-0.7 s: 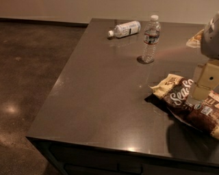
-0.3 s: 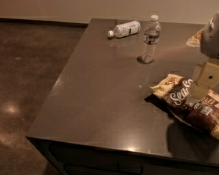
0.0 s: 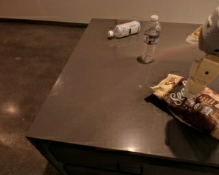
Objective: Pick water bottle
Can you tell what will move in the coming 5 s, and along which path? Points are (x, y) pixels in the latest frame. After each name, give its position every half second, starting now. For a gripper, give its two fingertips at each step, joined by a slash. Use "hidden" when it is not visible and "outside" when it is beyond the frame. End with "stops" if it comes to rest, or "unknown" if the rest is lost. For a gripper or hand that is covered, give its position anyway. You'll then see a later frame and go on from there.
clear water bottle with red-edged label: (151, 40) (151, 40) (151, 40) (151, 40) (151, 40) (151, 40) (151, 40) (151, 39) (151, 38) (148, 30) (144, 21)
robot gripper: (188, 96)/(187, 41) (182, 81)/(192, 32) (173, 69)/(188, 29) (164, 59)/(179, 28) (154, 49)/(169, 28) (148, 46)/(162, 28) (143, 44)/(155, 28) (144, 45)/(152, 32) (145, 43)/(150, 35) (142, 36)/(147, 29) (138, 30)/(142, 22)

